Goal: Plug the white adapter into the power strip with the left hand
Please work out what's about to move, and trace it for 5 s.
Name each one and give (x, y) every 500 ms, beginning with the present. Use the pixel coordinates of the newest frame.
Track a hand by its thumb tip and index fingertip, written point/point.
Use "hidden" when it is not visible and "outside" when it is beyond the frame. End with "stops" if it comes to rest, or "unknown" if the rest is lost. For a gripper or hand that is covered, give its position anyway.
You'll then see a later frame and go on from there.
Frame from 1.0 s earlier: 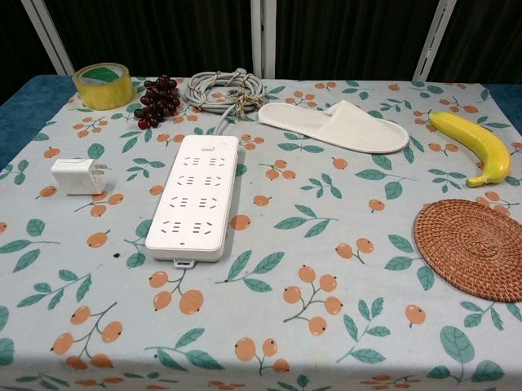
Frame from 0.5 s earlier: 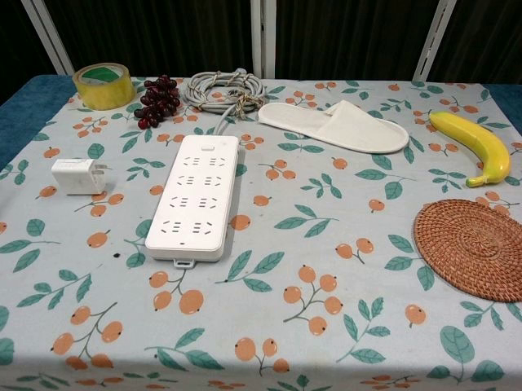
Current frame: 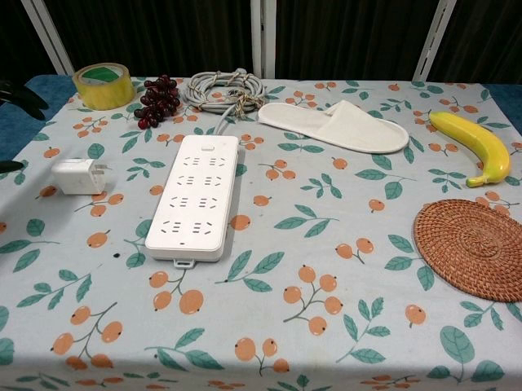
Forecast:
white power adapter: (79, 177) (79, 177) (75, 174) (63, 176) (51, 195) (53, 198) (53, 200) (53, 200) (54, 200) (51, 191) (98, 179)
left robot hand: (23, 165)/(44, 119) (64, 191)/(79, 153) (67, 186)/(77, 157) (54, 184)/(66, 160) (39, 202)/(59, 179) (39, 198)/(69, 184) (33, 216)/(73, 177) (51, 208)/(72, 183) (57, 209)/(76, 185) (57, 199)/(66, 178) (106, 189)/(119, 168)

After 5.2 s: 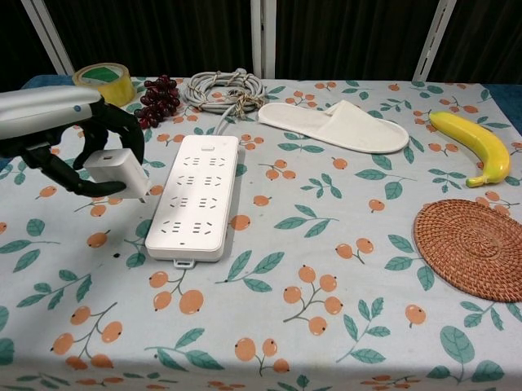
white power adapter: (117, 173) (153, 194) (162, 205) (157, 203) (153, 206) (156, 210) (159, 211) (159, 214) (155, 211) (149, 209) (147, 212)
left robot hand: (126, 186)/(140, 164) (163, 206)/(176, 183) (173, 217)/(185, 194) (168, 216)/(179, 193) (163, 218)/(175, 195) (167, 222)/(179, 198) (171, 225)/(184, 201) (171, 228)/(183, 204) (164, 228)/(179, 201) (157, 227)/(178, 193) (136, 206)/(167, 151)

